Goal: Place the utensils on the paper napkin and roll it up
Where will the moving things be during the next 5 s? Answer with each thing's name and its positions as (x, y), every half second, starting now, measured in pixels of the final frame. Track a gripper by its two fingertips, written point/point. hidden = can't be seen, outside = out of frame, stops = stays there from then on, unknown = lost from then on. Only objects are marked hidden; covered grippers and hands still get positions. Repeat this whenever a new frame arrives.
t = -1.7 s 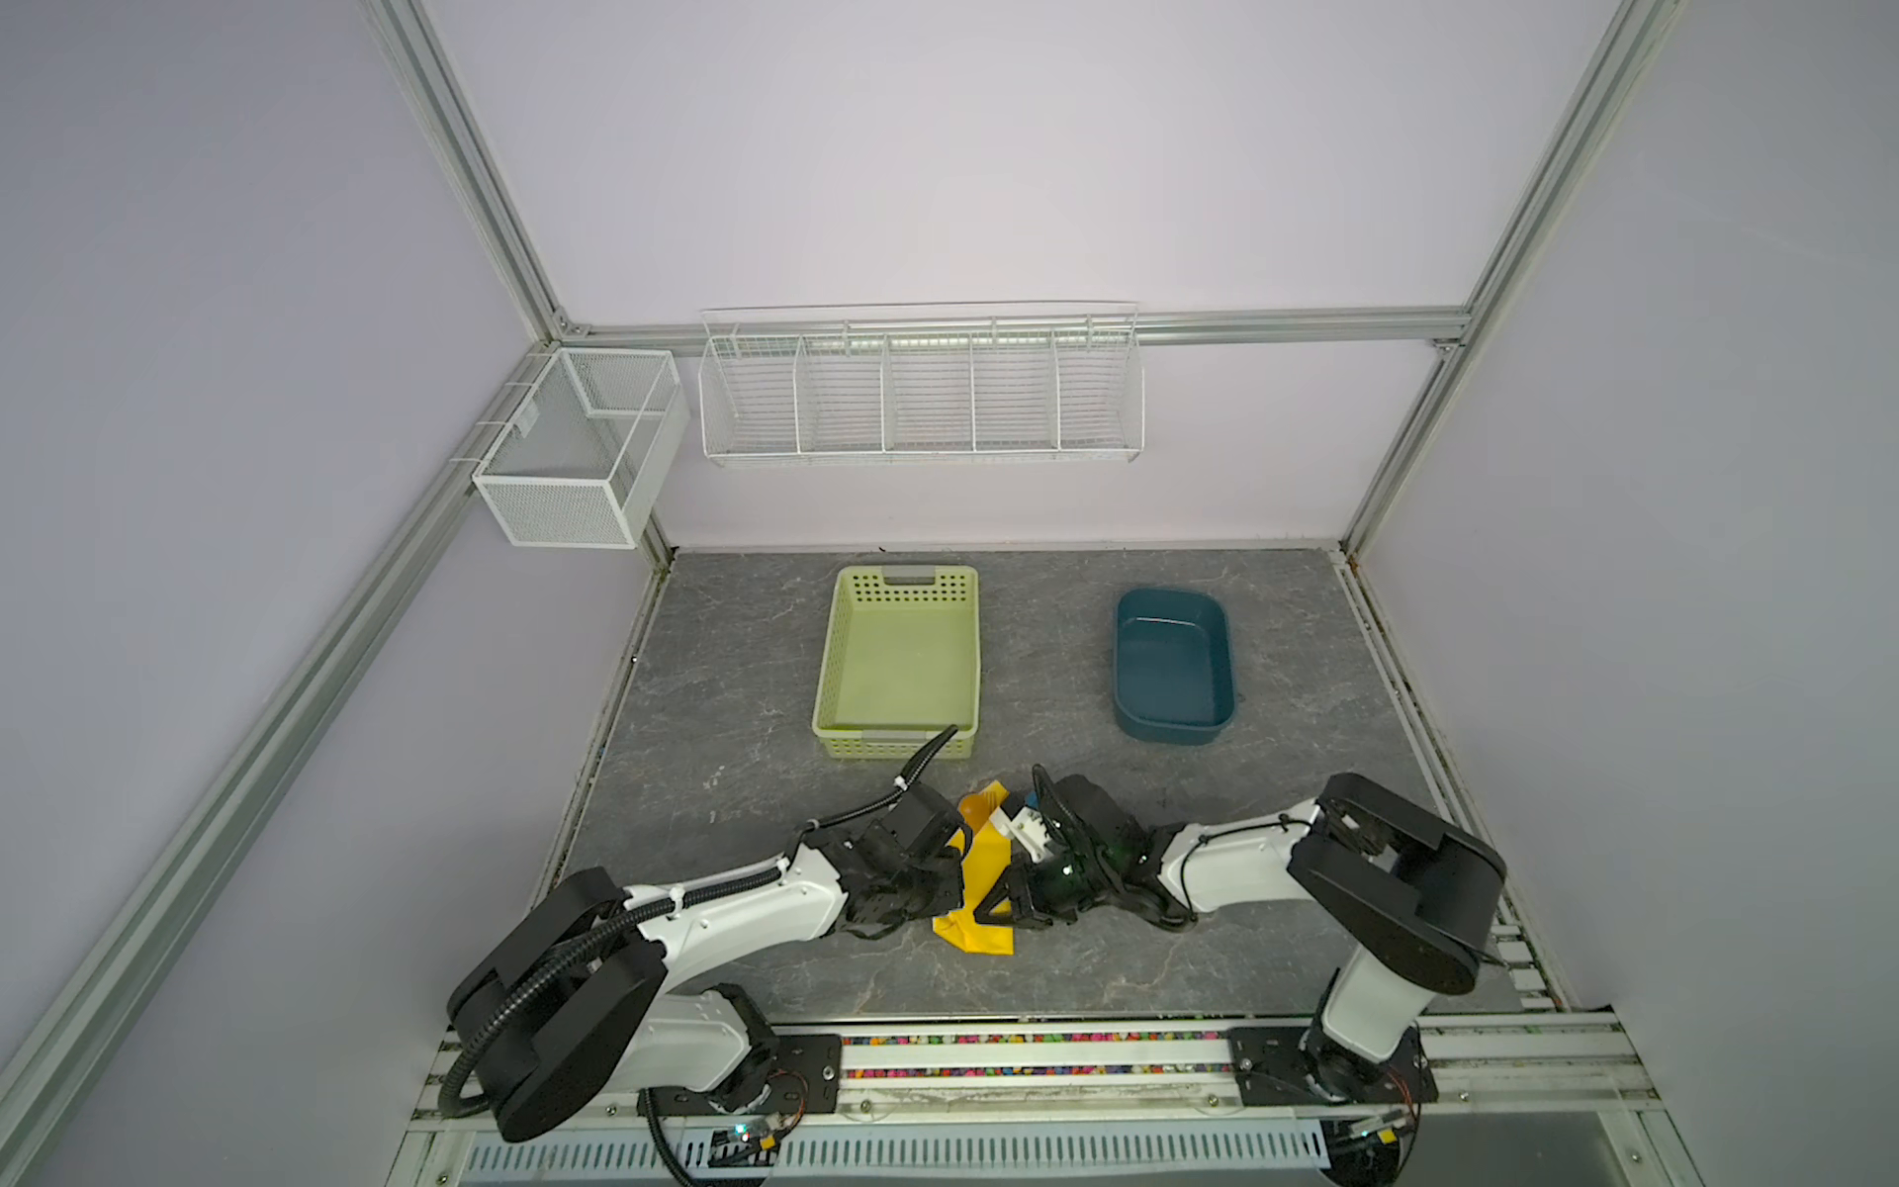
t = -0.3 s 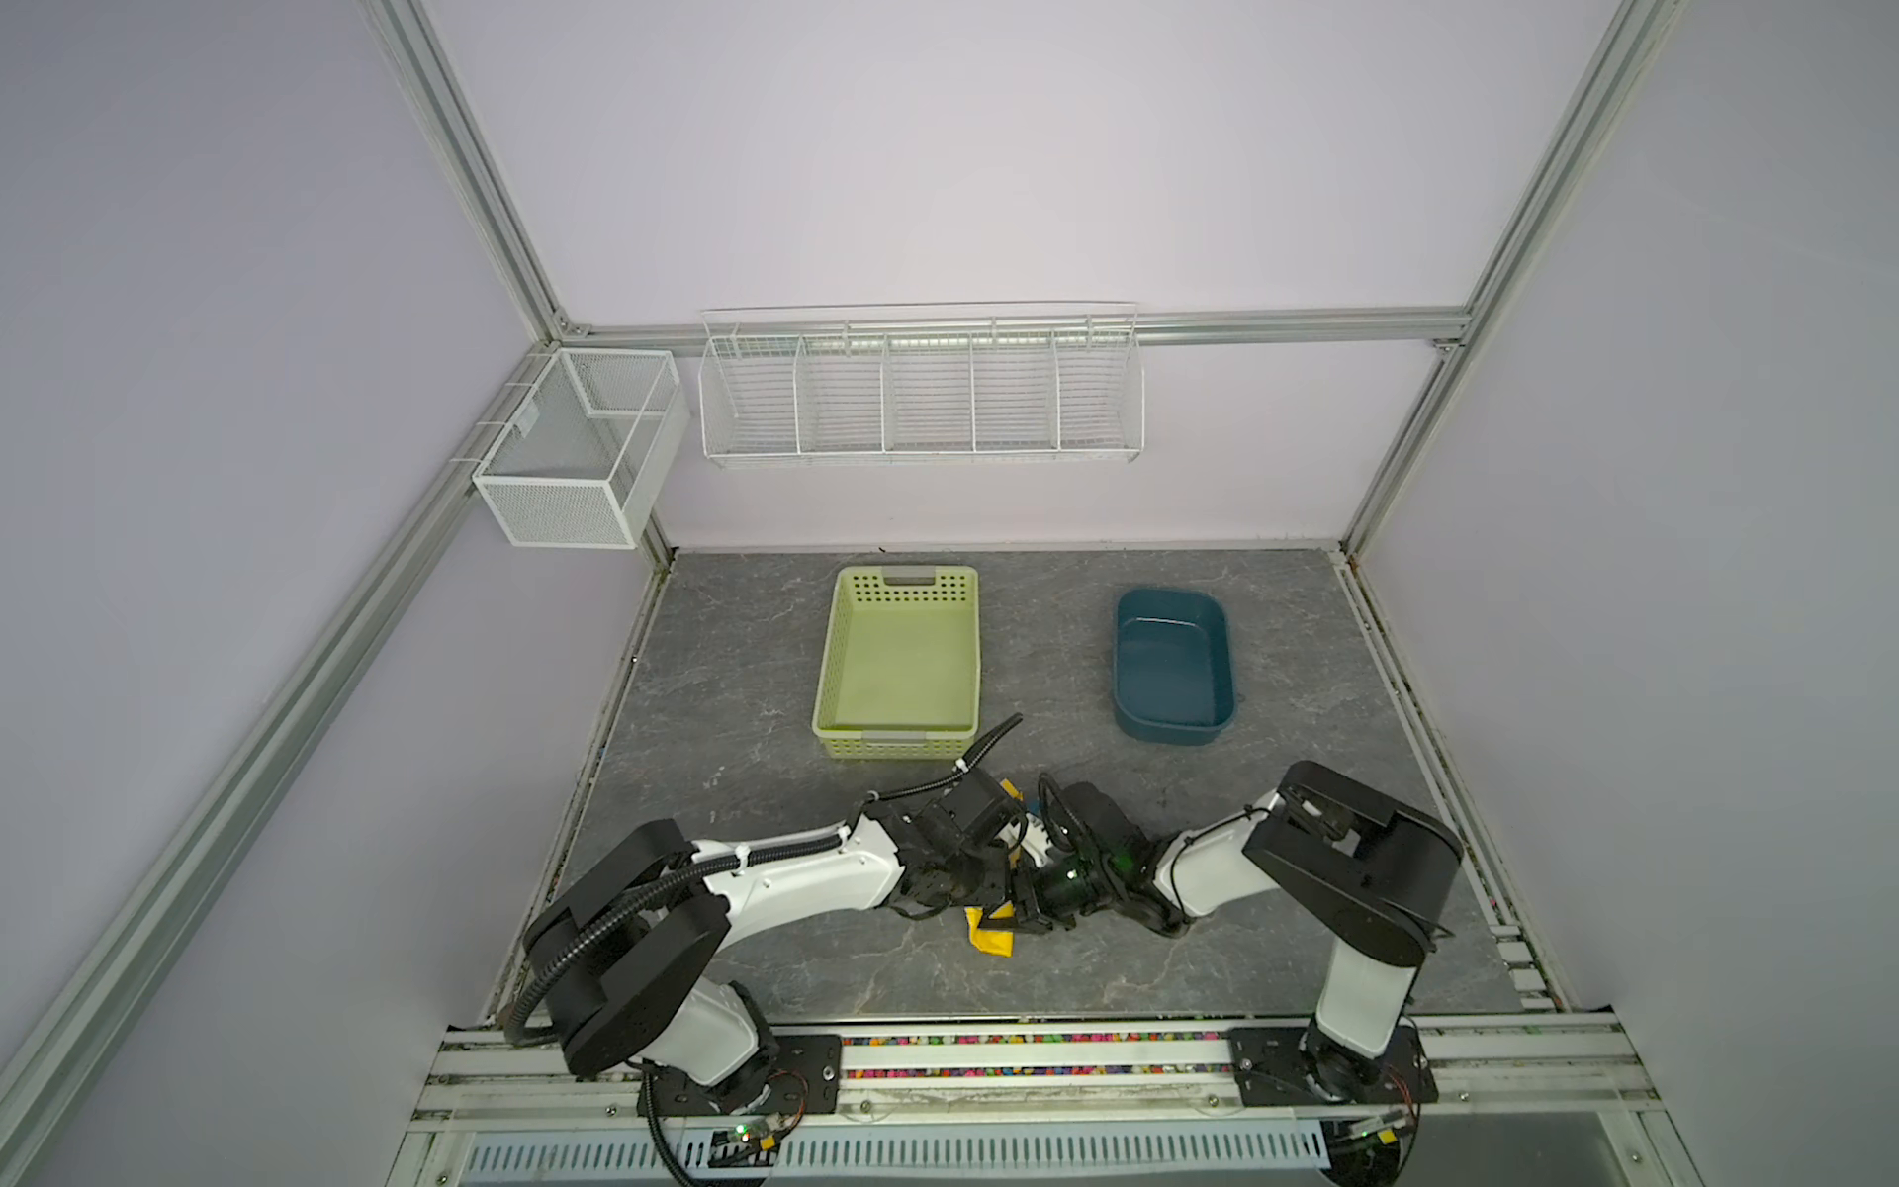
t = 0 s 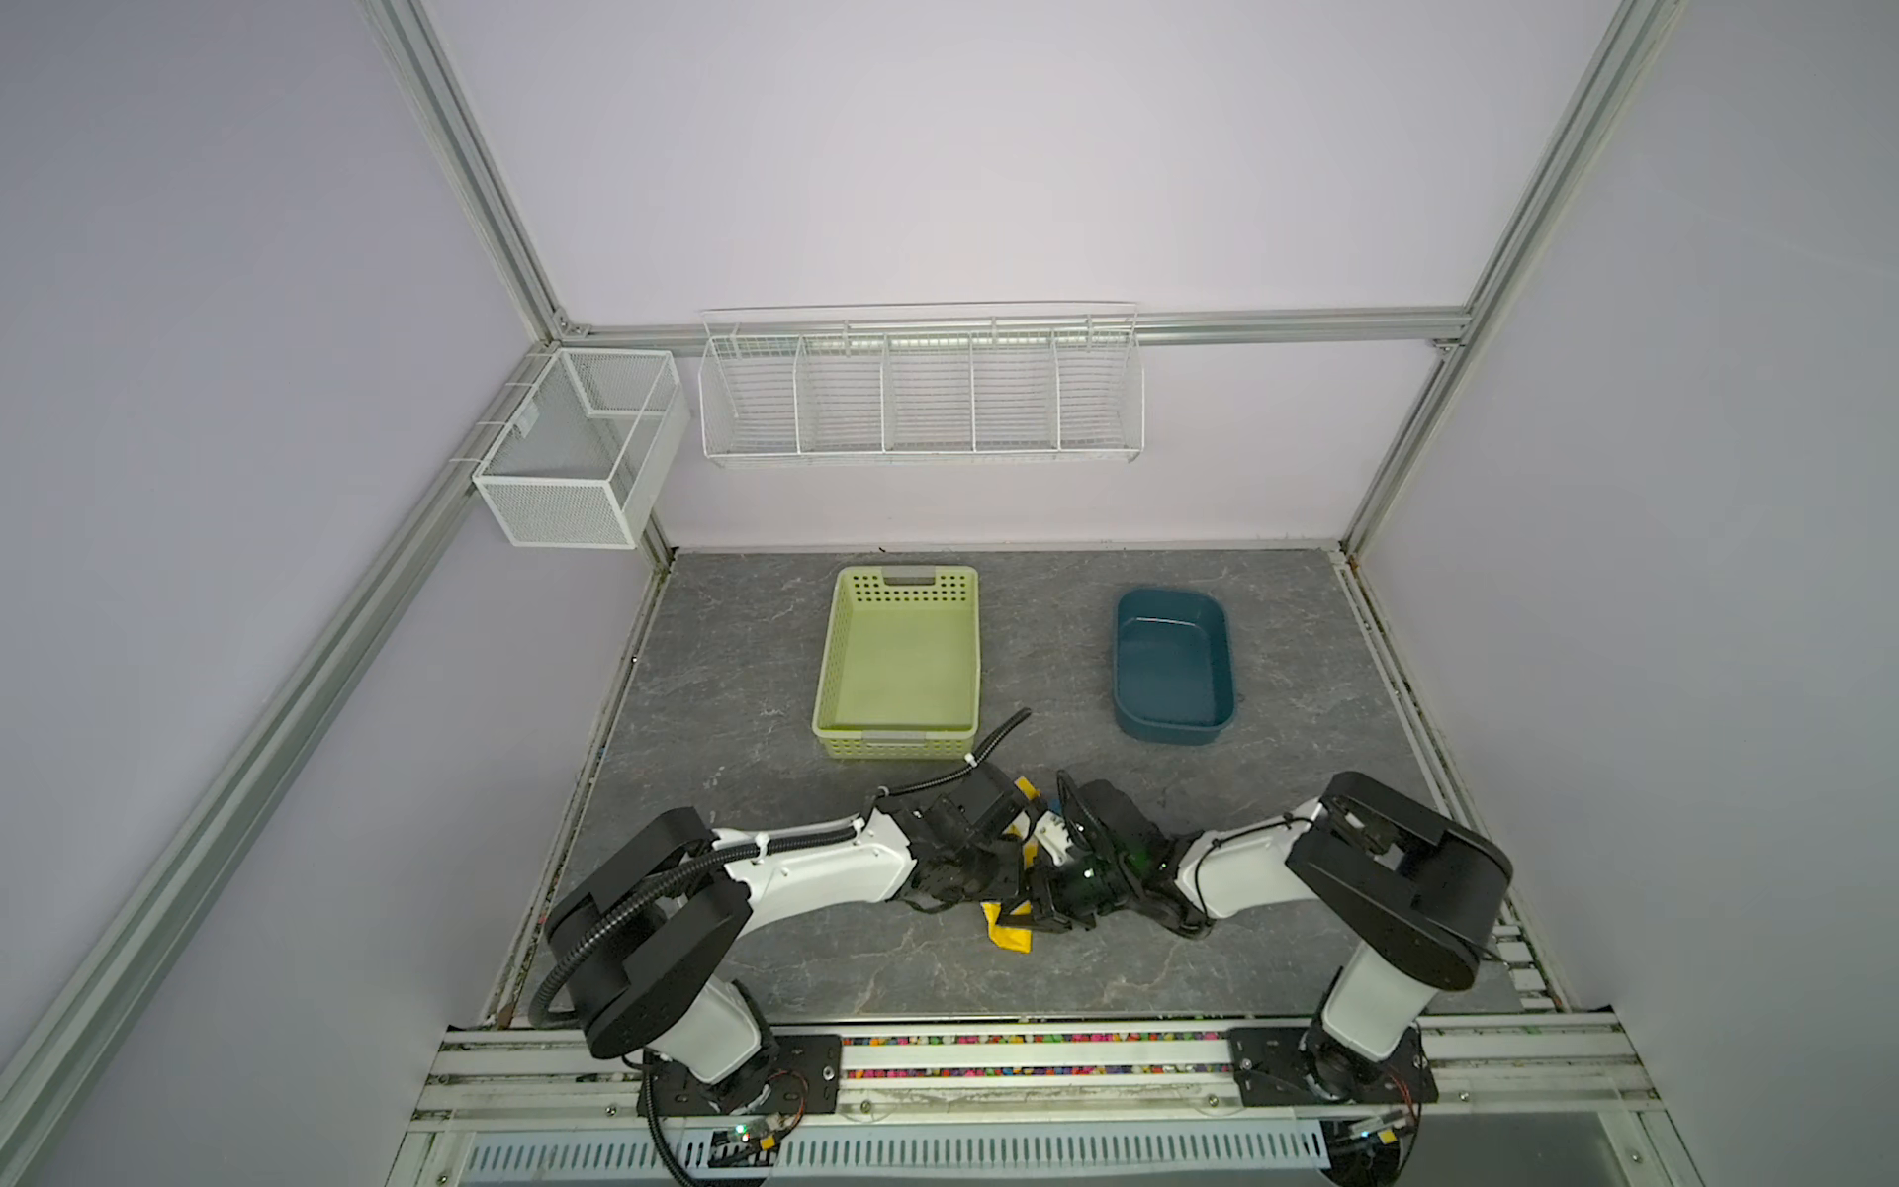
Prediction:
left gripper: (1024, 887)/(1024, 867) (1027, 886)/(1027, 867) (1031, 883)/(1031, 866) (1035, 879)/(1035, 863) (1041, 875)/(1041, 861) (1051, 872)/(1051, 860) (1060, 869)/(1060, 858) stops
right gripper: (1003, 920)/(1018, 905) (1015, 922)/(1026, 909) (1023, 923)/(1032, 911) (1022, 923)/(1032, 911) (1023, 923)/(1035, 911) (1032, 921)/(1043, 909) (1038, 919)/(1047, 912) (1042, 920)/(1053, 931) (1062, 909)/(1071, 927) (1071, 900)/(1080, 920) (1068, 874)/(1077, 879)

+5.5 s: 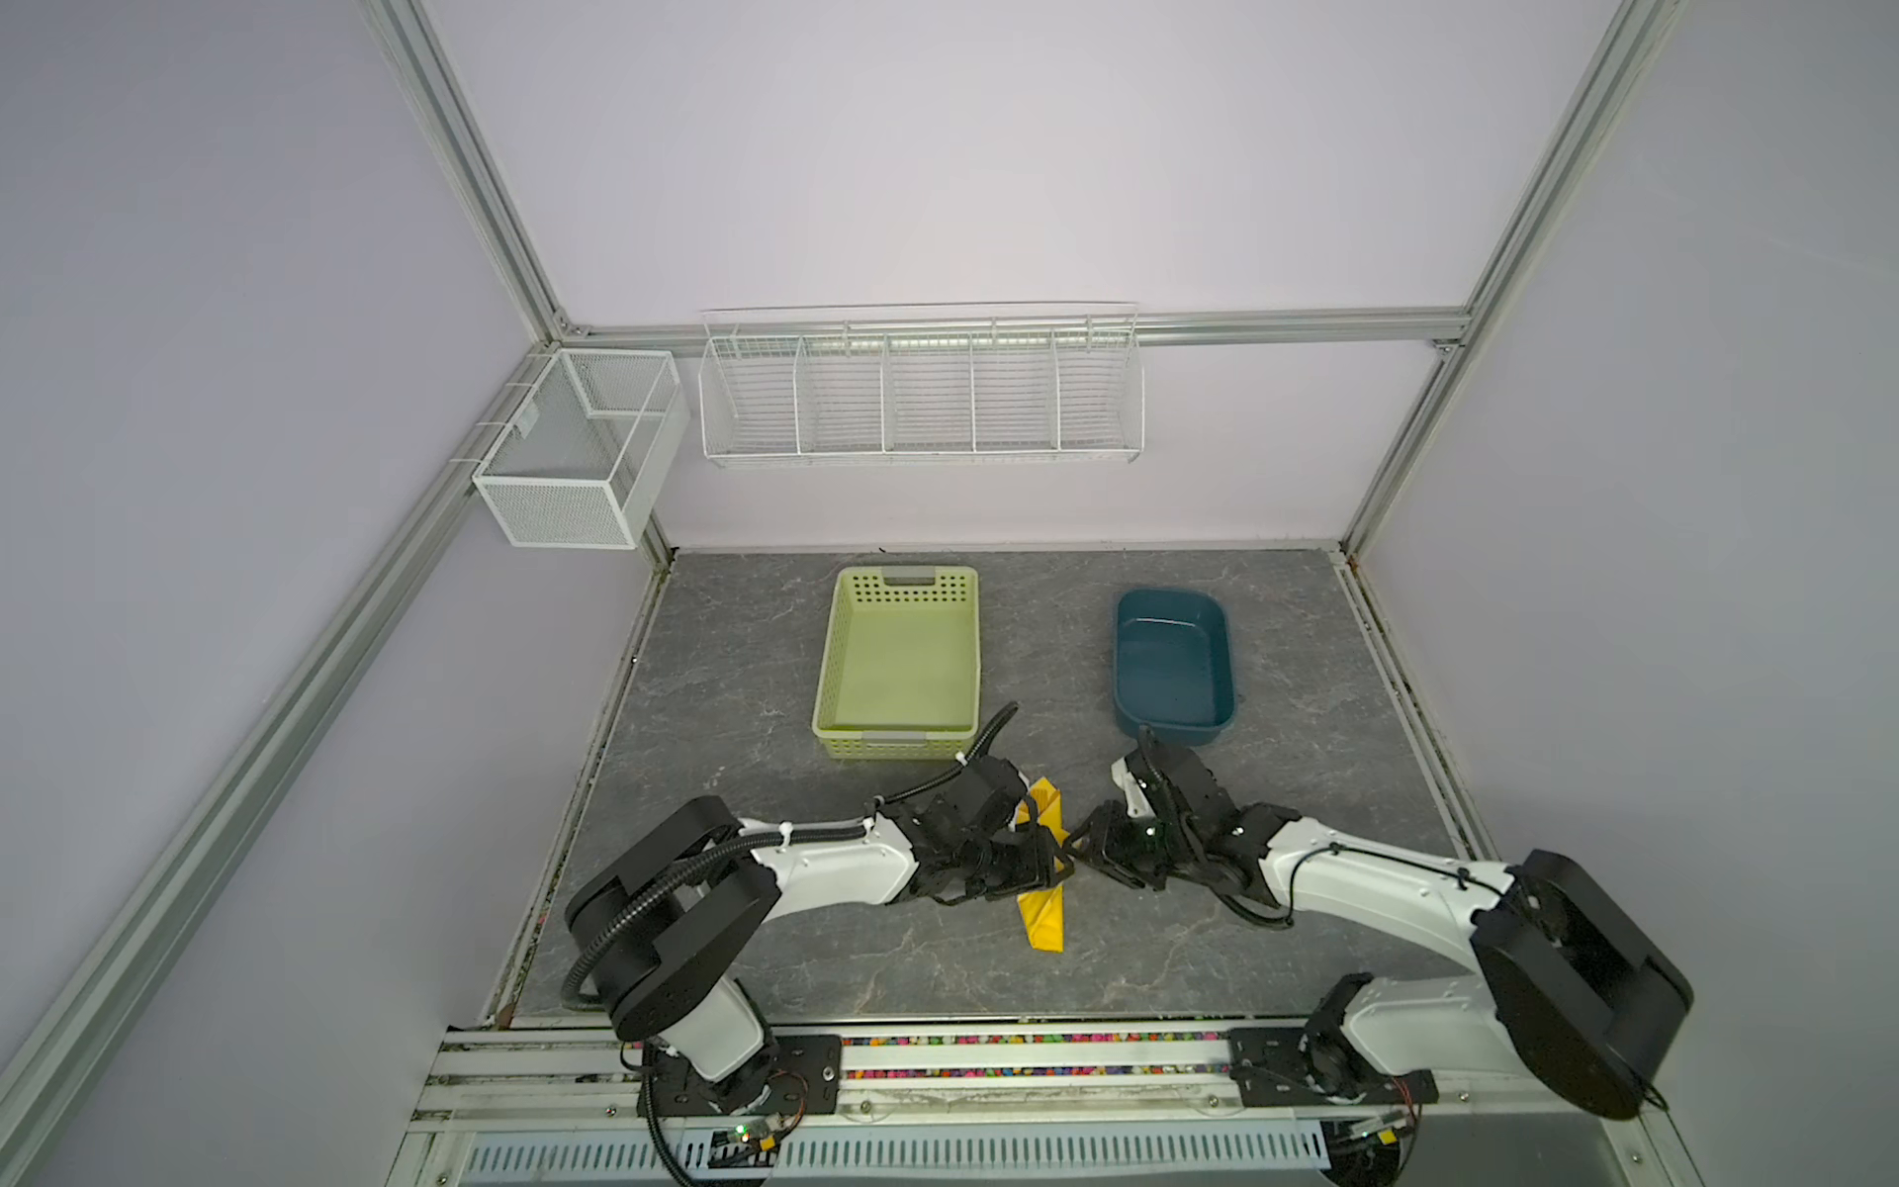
left gripper: (1071, 869)/(1068, 861) (1066, 874)/(1062, 864) (1053, 884)/(1047, 872) (1051, 887)/(1045, 874) (1048, 889)/(1042, 875) (1049, 889)/(1043, 875) (1050, 887)/(1044, 875) (1053, 859)/(1043, 849) (1059, 824)/(1044, 815) stops
right gripper: (1065, 849)/(1074, 840) (1070, 866)/(1079, 854) (1068, 872)/(1077, 861) (1058, 887)/(1070, 877) (1048, 902)/(1062, 893) (1047, 913)/(1060, 903) (1050, 922)/(1062, 911) (1052, 931)/(1064, 920) (1053, 940)/(1065, 931) stops

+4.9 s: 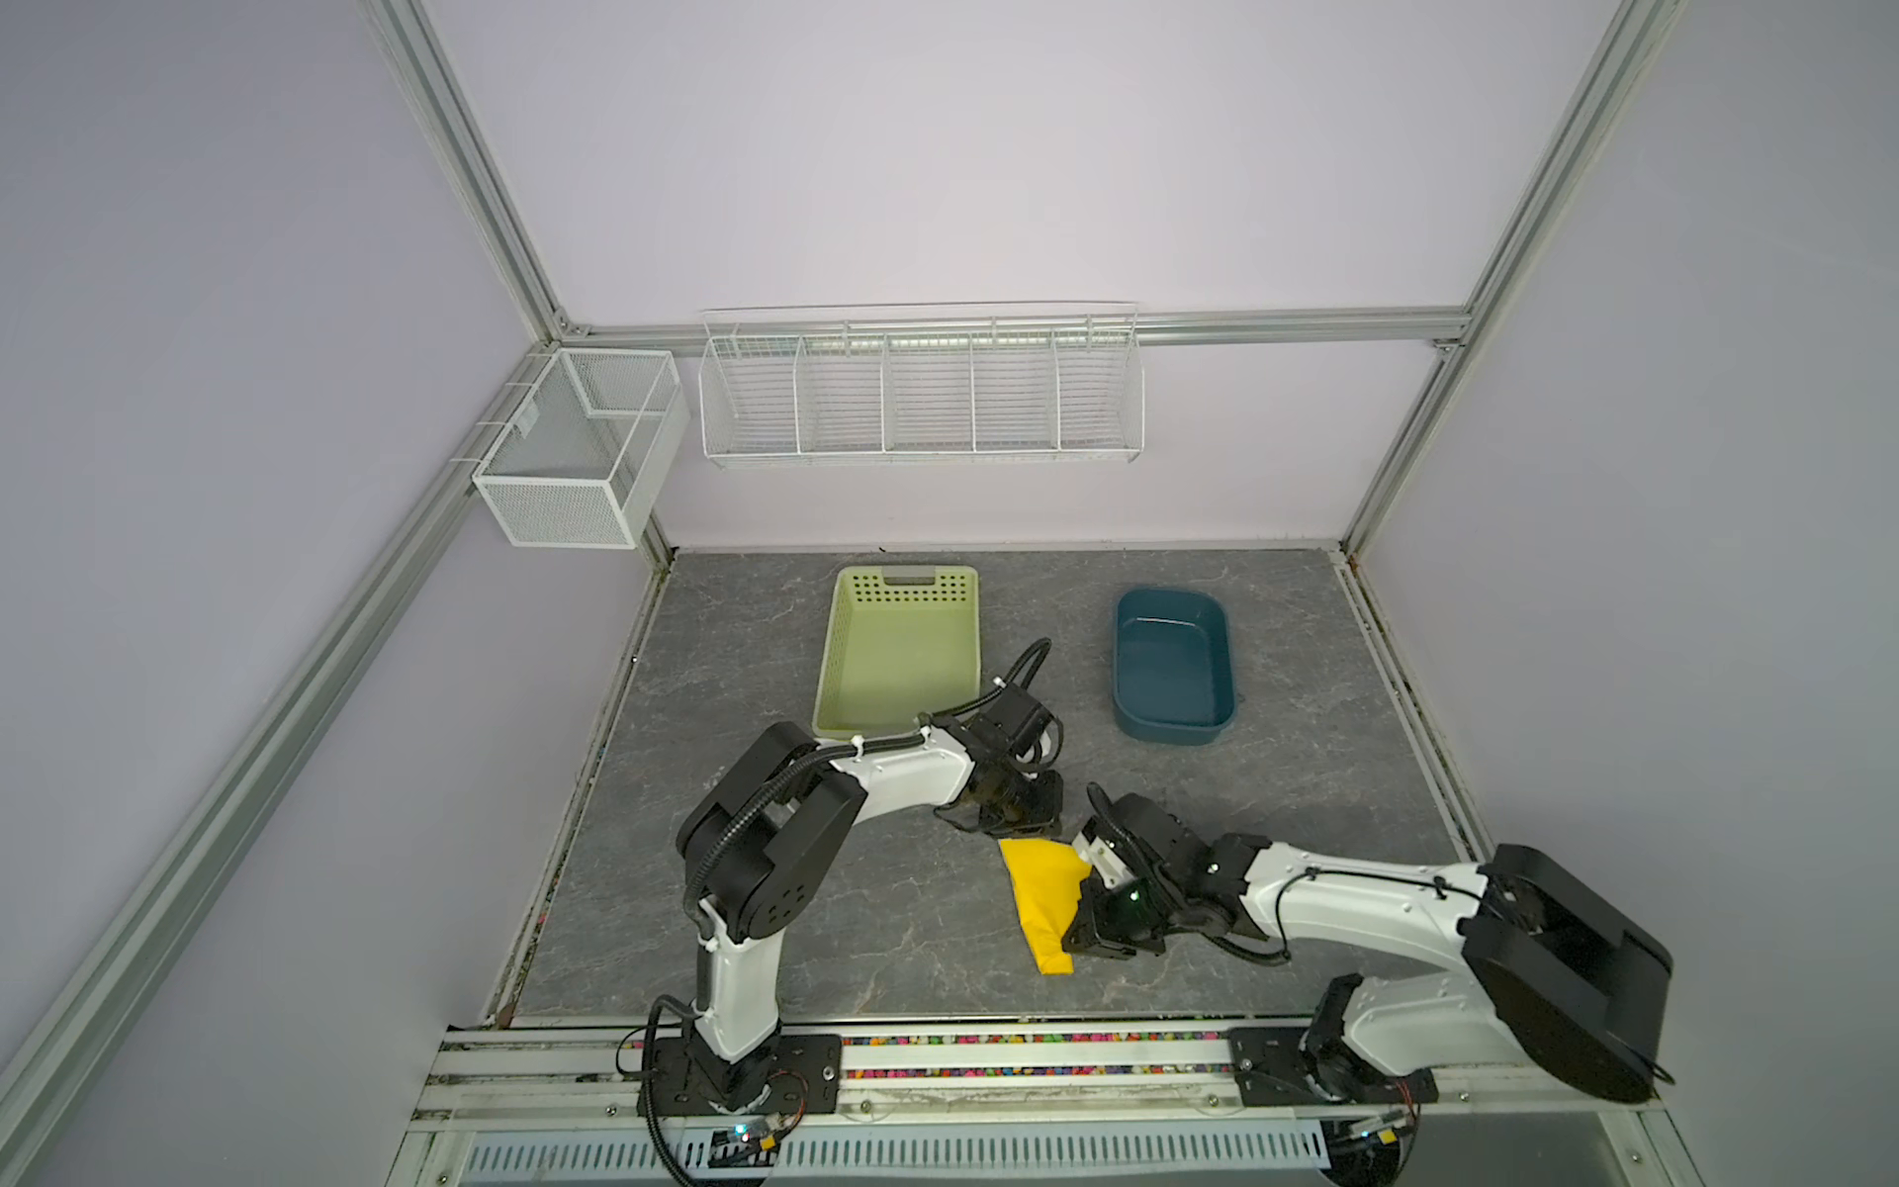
left gripper: (1050, 831)/(1041, 825) (1039, 834)/(1030, 828) (1024, 831)/(1015, 825) (1028, 825)/(1016, 818) (1031, 884)/(1025, 872) (1033, 884)/(1027, 872) (1026, 883)/(1021, 870) (1019, 882)/(1015, 868) (1021, 880)/(1018, 865) stops

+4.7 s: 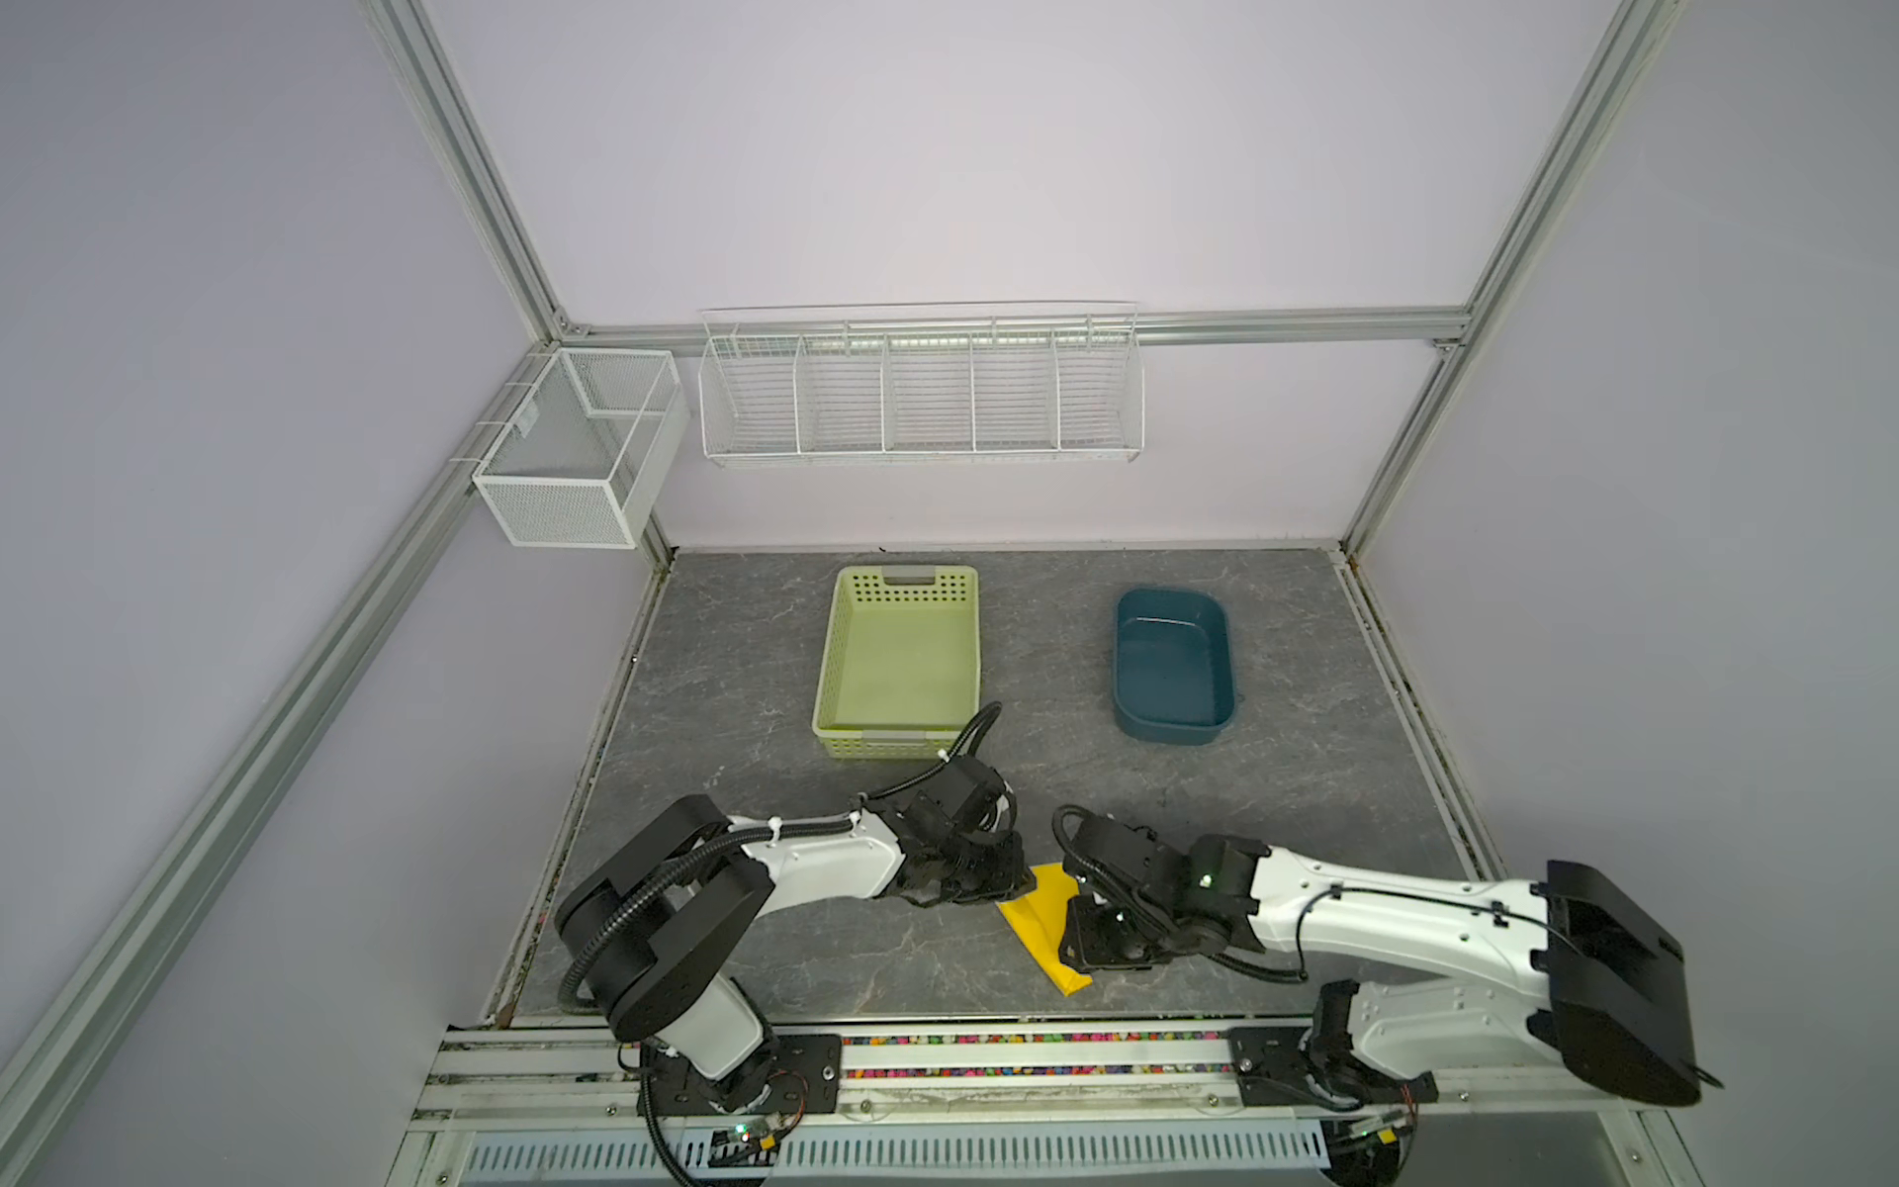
left gripper: (1032, 887)/(1027, 875) (1035, 887)/(1029, 875) (1036, 887)/(1030, 875) (1030, 889)/(1024, 877) (1028, 892)/(1022, 878) (1030, 896)/(1024, 882) (1031, 905)/(1025, 893) (1030, 905)/(1024, 893) (1022, 897)/(1016, 884) (1010, 901)/(1000, 883) (1003, 927)/(988, 906)

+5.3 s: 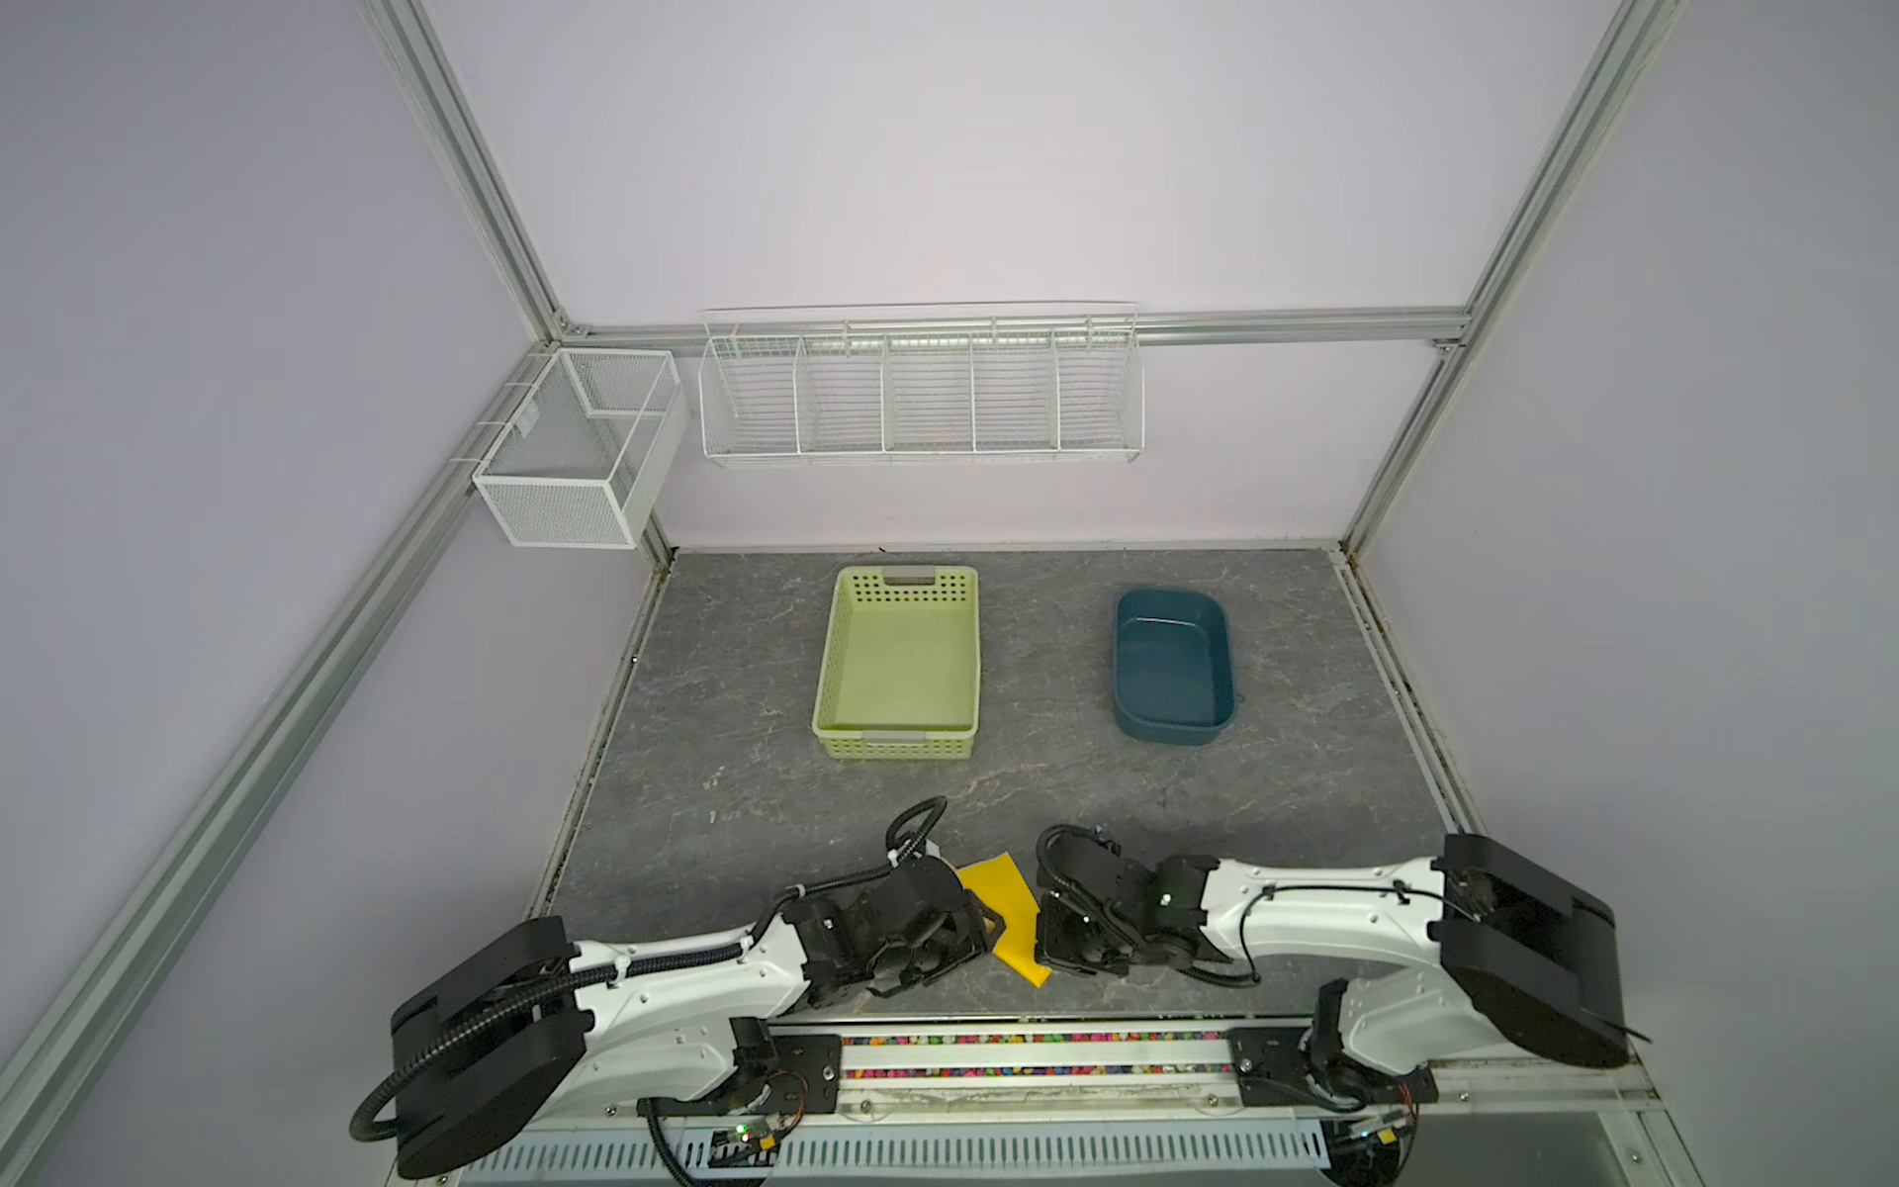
yellow paper napkin: (1000, 911) (1000, 908) (1017, 898) (1025, 899) (1034, 840) (1042, 766) (1049, 714) (1054, 697) (1058, 680) (1060, 688) (1062, 703)
orange plastic spoon: hidden (991, 902) (1016, 887) hidden hidden hidden (1037, 703) (1040, 688) (1044, 674) (1046, 685) (1047, 703)
left gripper: (1003, 929)/(988, 911) (1009, 917)/(997, 902) (1034, 897)/(1027, 880) (1036, 891)/(1032, 873) (1037, 836)/(1031, 825) (1038, 768)/(1028, 766) (1040, 722)/(1028, 724) (1043, 708)/(1031, 709) (1047, 694)/(1035, 694) (1065, 702)/(1052, 701) (1087, 715)/(1073, 713)
right gripper: (1039, 959)/(1041, 941) (1032, 967)/(1036, 950) (1030, 970)/(1033, 952) (1044, 968)/(1047, 950) (1046, 925)/(1060, 902) (1045, 872)/(1073, 843) (1044, 831)/(1077, 803) (1044, 809)/(1069, 791) (1044, 788)/(1061, 780) (1050, 796)/(1065, 789) (1058, 813)/(1073, 804)

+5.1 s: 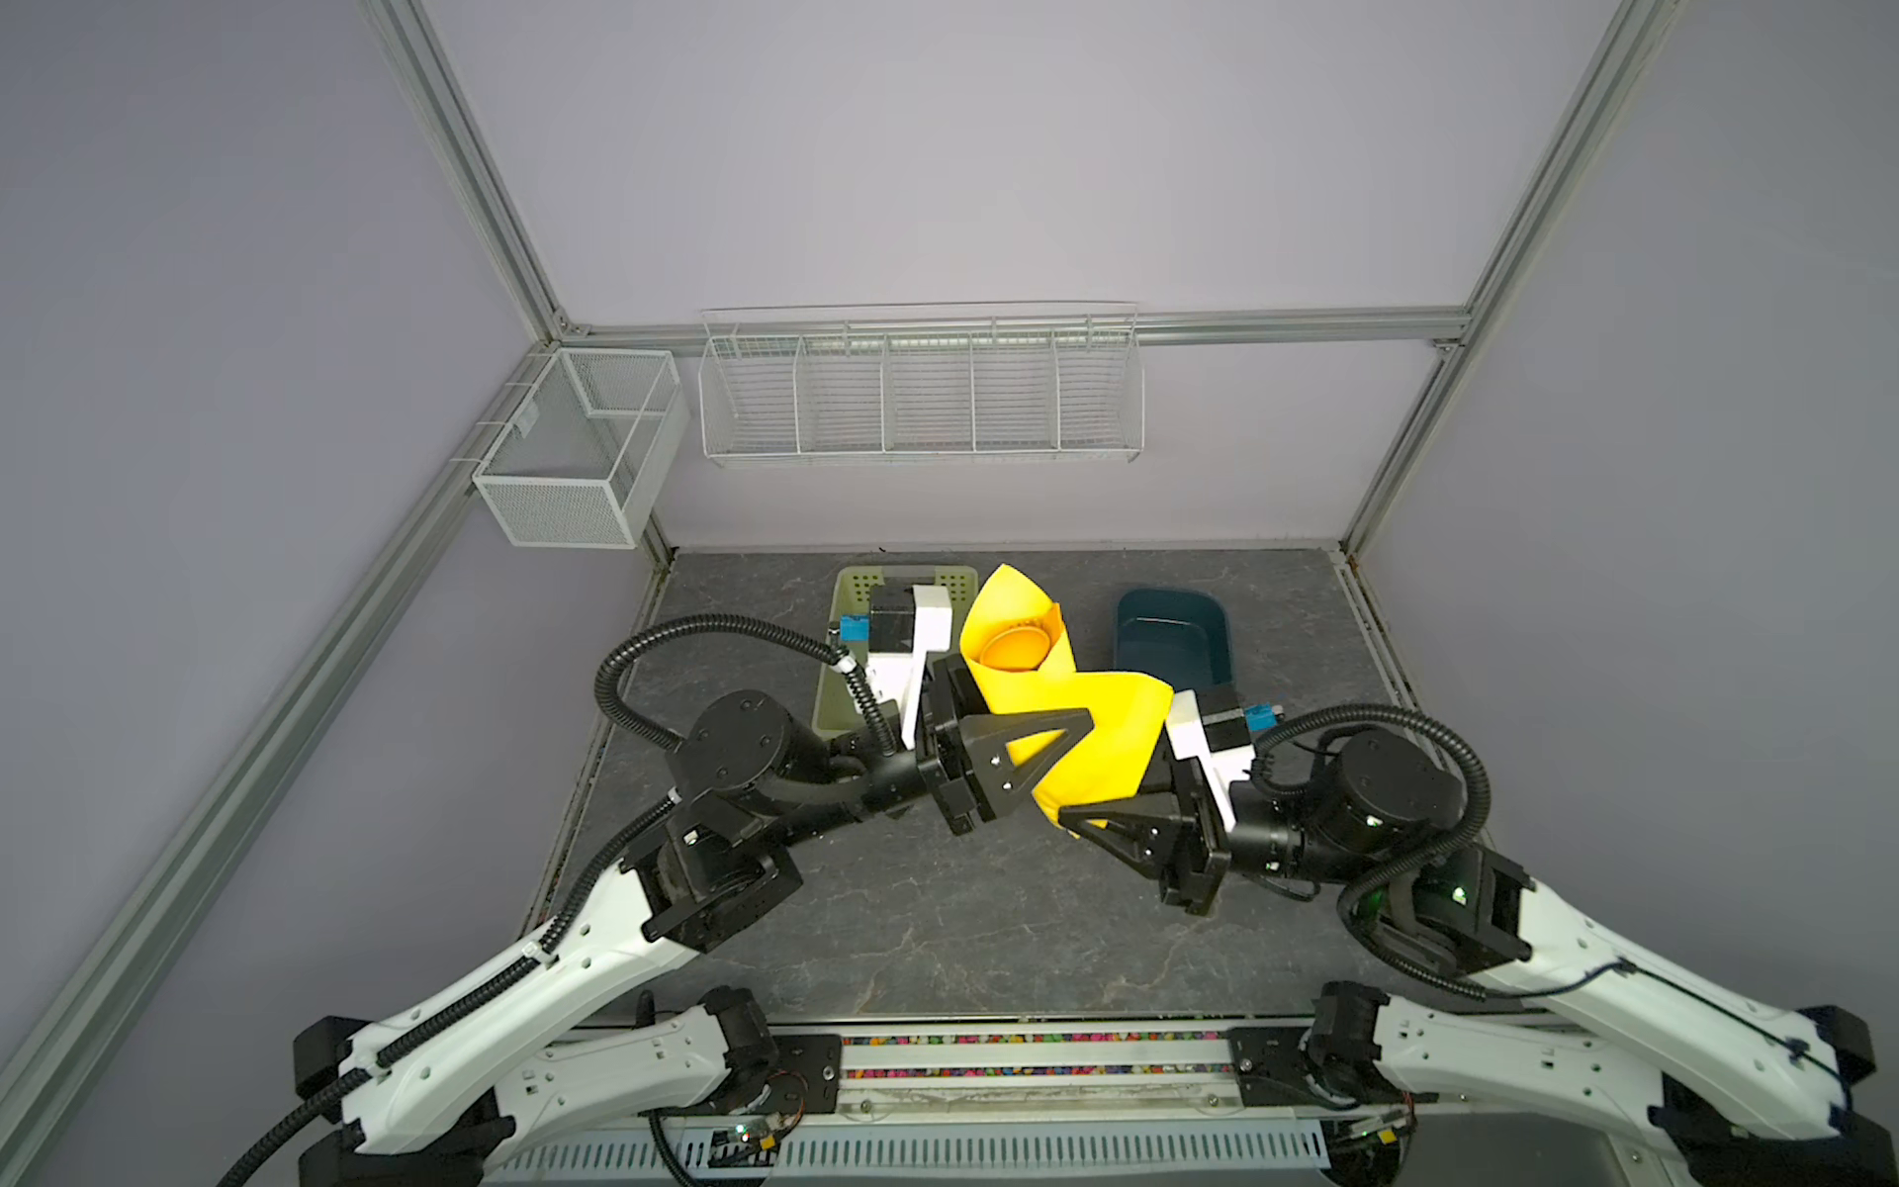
yellow paper napkin: (1062, 706) (1067, 706) (1092, 693) (1120, 684) (1123, 687) (1126, 690) (1126, 691) (1122, 688) (1118, 681) (1114, 674) (1104, 664)
orange plastic spoon: (1047, 706) (1051, 707) (1073, 697) (1099, 688) (1101, 688) (1103, 688) (1103, 688) (1101, 685) (1093, 681) (1086, 676) (1075, 666)
left gripper: (1092, 718)/(1077, 715) (1100, 704)/(1084, 703) (1105, 717)/(1079, 697) (1109, 731)/(1070, 688) (1115, 727)/(1075, 688) (1121, 723)/(1080, 688) (1125, 719)/(1089, 693) (1128, 712)/(1104, 703) (1123, 705)/(1104, 698) (1118, 697)/(1104, 693) (1108, 683)/(1096, 681)
right gripper: (1059, 816)/(1074, 807) (1065, 815)/(1080, 808) (1082, 805)/(1098, 799) (1095, 799)/(1112, 793) (1094, 801)/(1111, 794) (1093, 803)/(1110, 795) (1092, 802)/(1110, 794) (1092, 795)/(1110, 789) (1113, 789)/(1127, 782) (1134, 783)/(1144, 775) (1149, 783)/(1159, 764)

